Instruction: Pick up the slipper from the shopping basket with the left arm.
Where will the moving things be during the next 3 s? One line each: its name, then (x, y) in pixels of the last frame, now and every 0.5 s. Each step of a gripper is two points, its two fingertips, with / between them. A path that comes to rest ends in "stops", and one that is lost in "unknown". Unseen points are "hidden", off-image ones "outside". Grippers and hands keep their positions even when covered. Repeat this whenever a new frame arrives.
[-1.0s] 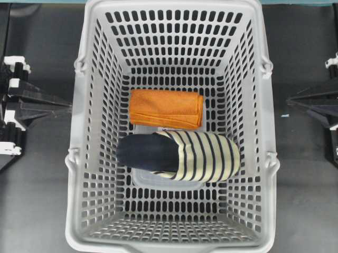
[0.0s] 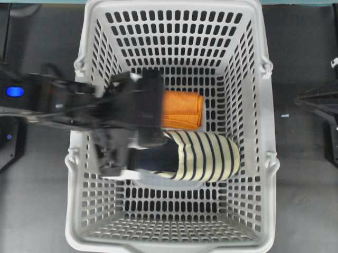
striped slipper with navy sole: (178, 156) (178, 156) (178, 156) (178, 153) (179, 146) (176, 141) (176, 140)
robot's left gripper: (171, 138)/(170, 142) (194, 128)/(192, 171) (195, 139)/(193, 178) (193, 149)/(193, 158) (202, 132)/(201, 139) (202, 127)/(201, 134) (202, 127)/(201, 135)
robot's right gripper: (309, 103)/(309, 95) (311, 106)/(310, 98) (311, 110)/(310, 103) stops

